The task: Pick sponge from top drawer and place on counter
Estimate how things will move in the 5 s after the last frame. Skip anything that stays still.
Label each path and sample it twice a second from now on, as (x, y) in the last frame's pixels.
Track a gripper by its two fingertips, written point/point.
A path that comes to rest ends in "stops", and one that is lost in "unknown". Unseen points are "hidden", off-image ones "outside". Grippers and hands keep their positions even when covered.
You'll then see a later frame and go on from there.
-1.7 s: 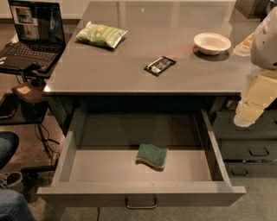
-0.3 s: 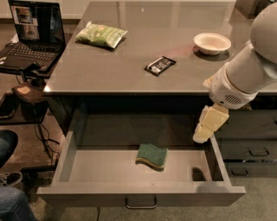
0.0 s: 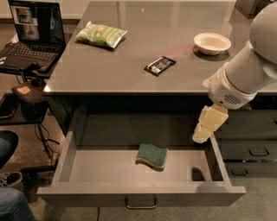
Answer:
robot gripper with cream fingers: (197, 140)/(203, 84) (179, 161)/(183, 112) (171, 169)/(174, 122) (163, 171)/(169, 127) (156, 170)/(166, 129) (154, 169)/(167, 128) (149, 170)/(168, 131) (145, 171)/(168, 134) (143, 173)/(167, 137) (141, 172)/(165, 141) (144, 164)/(158, 145)

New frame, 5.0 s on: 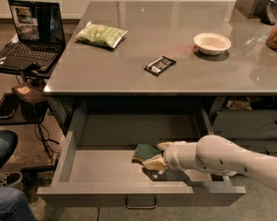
green and yellow sponge: (148, 155) (151, 150) (172, 137) (200, 120) (229, 103) (226, 94) (222, 85) (203, 72) (184, 62) (183, 58) (179, 55)
robot gripper with cream fingers: (144, 164)/(158, 145) (148, 159)/(159, 143) (169, 147)/(179, 131) (198, 131)/(208, 113) (228, 115)/(237, 96) (225, 107)/(233, 86) (221, 99)/(229, 75) (202, 88)/(208, 60) (184, 79)/(190, 48) (182, 74)/(189, 44) (178, 70)/(186, 42)

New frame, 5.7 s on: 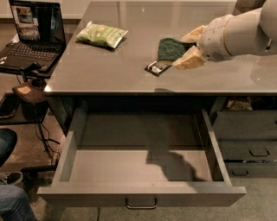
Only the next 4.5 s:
green and yellow sponge: (174, 51) (157, 33) (132, 18) (115, 14) (120, 32) (125, 51) (127, 58) (128, 58) stops
robot gripper with cream fingers: (174, 65)/(181, 40) (156, 48)/(162, 21) (135, 32)/(141, 7) (120, 27)/(125, 4) (123, 43)/(122, 16) (129, 61)/(129, 38) (130, 66)/(130, 46) (130, 68)/(131, 39) (130, 70)/(133, 32) (130, 71)/(133, 28)

